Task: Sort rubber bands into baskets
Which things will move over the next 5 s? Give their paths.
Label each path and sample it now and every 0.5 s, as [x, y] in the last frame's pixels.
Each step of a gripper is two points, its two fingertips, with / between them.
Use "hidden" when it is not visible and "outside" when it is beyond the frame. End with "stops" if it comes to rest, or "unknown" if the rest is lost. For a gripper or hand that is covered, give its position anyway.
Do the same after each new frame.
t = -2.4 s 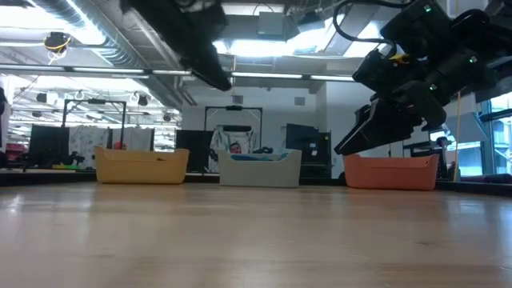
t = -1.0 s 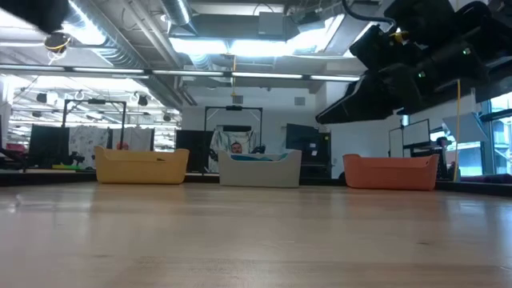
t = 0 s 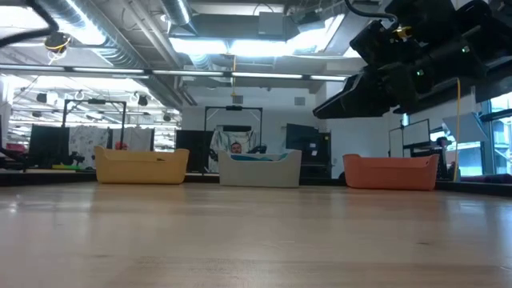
black rubber band: hidden hidden hidden hidden [136, 82] [127, 95] [126, 117] [130, 138] hidden hidden hidden
robot's left gripper: outside outside outside [123, 46]/[123, 45] [159, 45]/[160, 46] [150, 66]/[151, 67] [148, 104]/[149, 105] [141, 123]/[145, 126] [134, 107]/[141, 109] [119, 88]/[118, 78] [103, 77]/[89, 58]
robot's right gripper: [317, 115]/[314, 115] [318, 116]/[314, 116] [318, 116]/[315, 116] [323, 127]/[320, 128] [326, 132]/[323, 133] [326, 132]/[323, 133] [326, 132]/[323, 133] [326, 133]/[323, 134] [326, 133]/[323, 134] [327, 135]/[325, 136] [325, 130]/[322, 131]

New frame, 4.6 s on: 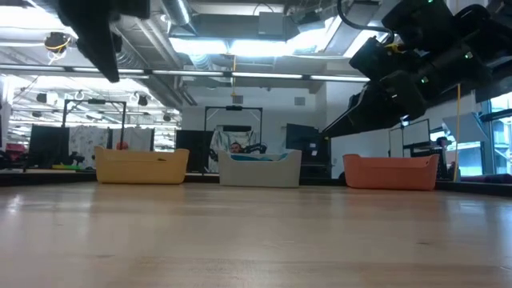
black rubber band: hidden hidden hidden hidden hidden hidden hidden hidden [124, 94] [145, 111] [137, 140]
robot's left gripper: [115, 81]/[111, 70] [88, 89]/[73, 71] outside outside outside outside outside [80, 59]/[80, 59] [142, 74]/[143, 74] [152, 86]/[153, 87] [148, 108]/[148, 108]
robot's right gripper: [327, 134]/[324, 135] [323, 127]/[320, 128] [314, 110]/[312, 109] [309, 97]/[308, 96] [310, 101]/[309, 99] [310, 101]/[309, 100] [310, 101]/[309, 100] [313, 110]/[312, 109] [321, 124]/[319, 125] [326, 133]/[324, 134] [326, 133]/[323, 134]

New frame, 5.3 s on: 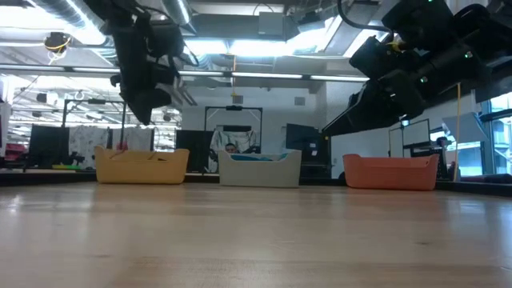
black rubber band: hidden hidden hidden hidden hidden hidden hidden [14, 70] [77, 74] [137, 88] [147, 108]
robot's left gripper: [143, 121]/[146, 124] [136, 115]/[138, 115] [119, 97]/[114, 89] outside outside outside outside outside [124, 28]/[124, 27] [159, 57]/[160, 57] [143, 77]/[144, 78]
robot's right gripper: [326, 133]/[323, 134] [327, 134]/[324, 135] [327, 134]/[324, 135] [332, 133]/[327, 137] [334, 134]/[329, 140] [330, 133]/[327, 139] [330, 133]/[327, 139] [330, 133]/[327, 139] [329, 134]/[327, 139] [330, 135]/[328, 141] [332, 139]/[329, 144]

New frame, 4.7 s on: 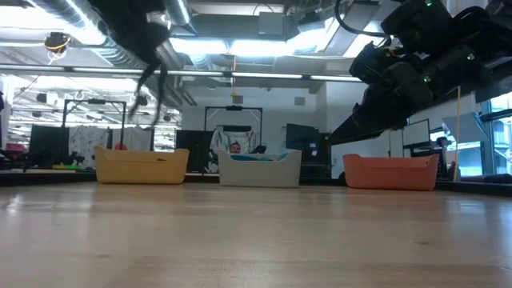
black rubber band: [149, 95] [146, 116] [143, 137] [141, 148] [140, 156] [139, 162] stops
robot's left gripper: [157, 66]/[157, 67] [136, 83]/[137, 84] [135, 113]/[136, 114] [134, 136]/[140, 140] [161, 98]/[168, 97] [153, 74]/[153, 65] [108, 76]/[100, 61] [41, 100]/outside outside outside outside

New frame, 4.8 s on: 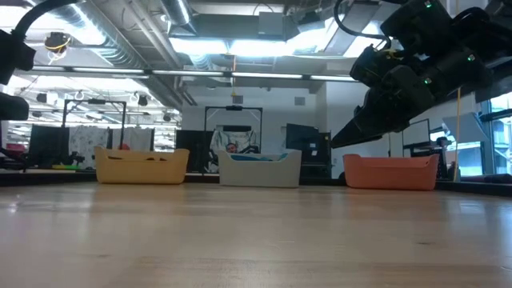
red rubber band: hidden [26, 148] [198, 107] [248, 99] [300, 117] [305, 123] [311, 129] [320, 129] [353, 127] [375, 133] [384, 152]
robot's left gripper: outside [37, 104]/[36, 104] [189, 50]/[189, 50] [256, 45]/[257, 45] [293, 58]/[294, 58] [295, 52]/[295, 52] [294, 56]/[295, 55] [251, 59]/[253, 57] [244, 74]/[246, 74] [246, 73]/[248, 73] [247, 72]/[249, 71]
robot's right gripper: [334, 142]/[331, 147] [332, 139]/[330, 144] [321, 116]/[319, 125] [315, 71]/[307, 96] [295, 53]/[287, 76] [282, 85]/[281, 91] [281, 85]/[281, 85] [310, 83]/[310, 83] [347, 85]/[347, 85] [366, 103]/[366, 103] [372, 141]/[374, 141]

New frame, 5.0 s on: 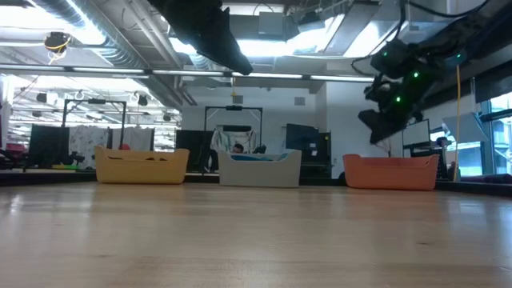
red rubber band: hidden hidden hidden hidden hidden hidden hidden hidden hidden [128, 104] [172, 163]
robot's left gripper: [247, 72]/[249, 71] [247, 71]/[249, 71] [249, 67]/[251, 67] [219, 41]/[214, 30] [12, 56]/outside outside outside outside outside [107, 46]/[106, 45] [207, 86]/[207, 86]
robot's right gripper: [372, 141]/[374, 141] [362, 121]/[371, 123] [340, 105]/[338, 114] [356, 125]/[349, 133] [347, 112]/[341, 121] [348, 115]/[342, 123] [348, 116]/[342, 123] [347, 115]/[342, 123] [347, 115]/[342, 123] [348, 116]/[342, 124] [349, 119]/[344, 126]

